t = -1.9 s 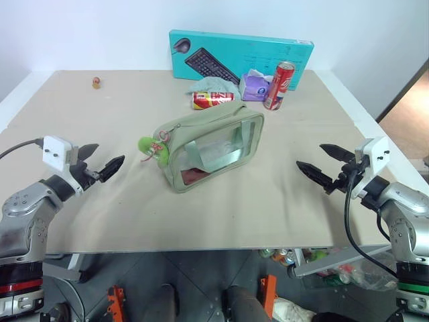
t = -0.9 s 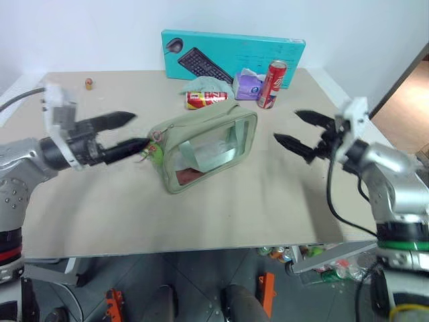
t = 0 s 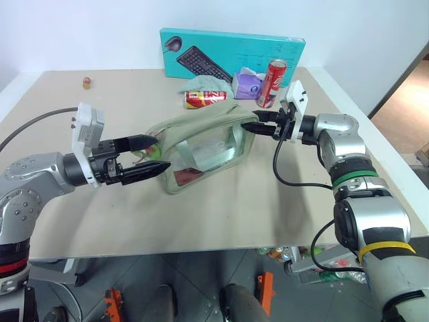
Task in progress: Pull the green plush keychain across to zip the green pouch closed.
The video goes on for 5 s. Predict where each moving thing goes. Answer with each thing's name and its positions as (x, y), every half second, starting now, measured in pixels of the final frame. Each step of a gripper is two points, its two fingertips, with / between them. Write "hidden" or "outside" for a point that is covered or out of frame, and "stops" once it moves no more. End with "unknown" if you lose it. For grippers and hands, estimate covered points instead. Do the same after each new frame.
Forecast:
green pouch with clear window: (202, 146) (199, 144) (213, 153) (217, 155) (217, 155) (218, 155) (219, 155) (219, 156) (220, 157) stops
green plush keychain: (147, 151) (139, 151) (151, 142) (155, 139) (155, 138) (157, 135) (168, 116) (195, 110) (210, 114) (210, 125) (211, 135)
left gripper: (158, 140)/(171, 163) (155, 138)/(168, 160) (155, 138)/(168, 159) (125, 124)/(142, 141) (140, 122)/(153, 141) (152, 126)/(156, 135) (161, 104)/(164, 111) (195, 98)/(198, 105) (214, 102)/(217, 110) (212, 111)/(216, 122) (212, 116)/(214, 134)
right gripper: (251, 111)/(241, 125) (246, 113)/(241, 119) (263, 136)/(257, 143) (269, 142)/(262, 149) (269, 142)/(262, 149) (271, 143)/(264, 149) (272, 143)/(265, 150) (273, 142)/(266, 149) stops

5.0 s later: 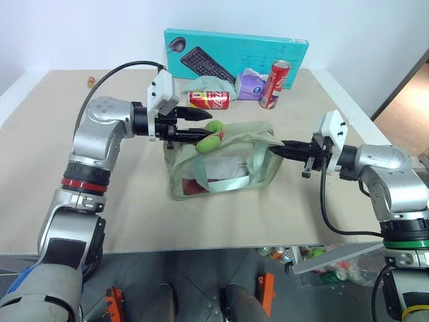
green plush keychain: (211, 135) (204, 129) (201, 129) (200, 129) (200, 129) (201, 129) (205, 131) (206, 130) (206, 127) (222, 105) (250, 94)
left gripper: (212, 116)/(214, 134) (189, 96)/(194, 125) (156, 117)/(166, 143) (167, 141)/(183, 159) (172, 152)/(176, 155) (172, 154)/(176, 156) (176, 153)/(181, 157) (177, 152)/(182, 156) (176, 151)/(182, 155) (177, 146)/(182, 150) (174, 141)/(179, 144)
right gripper: (276, 142)/(269, 148) (275, 142)/(267, 148) (271, 141)/(265, 147) (270, 142)/(263, 148) (271, 142)/(264, 148) (274, 137)/(264, 159) (239, 101)/(230, 141) (214, 115)/(207, 148) (213, 125)/(208, 138) (232, 102)/(226, 110) (260, 91)/(253, 99)

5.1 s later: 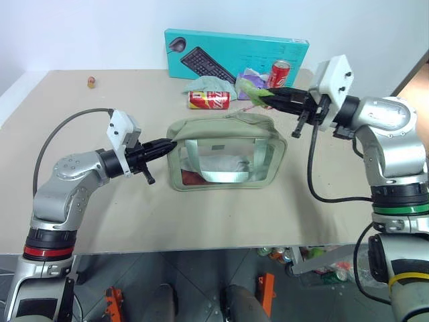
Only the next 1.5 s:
green plush keychain: (255, 93) (273, 135) (286, 167) (274, 172)
right gripper: (265, 90)/(259, 97) (277, 131)/(272, 136) (287, 161)/(283, 166) (312, 128)/(295, 140)

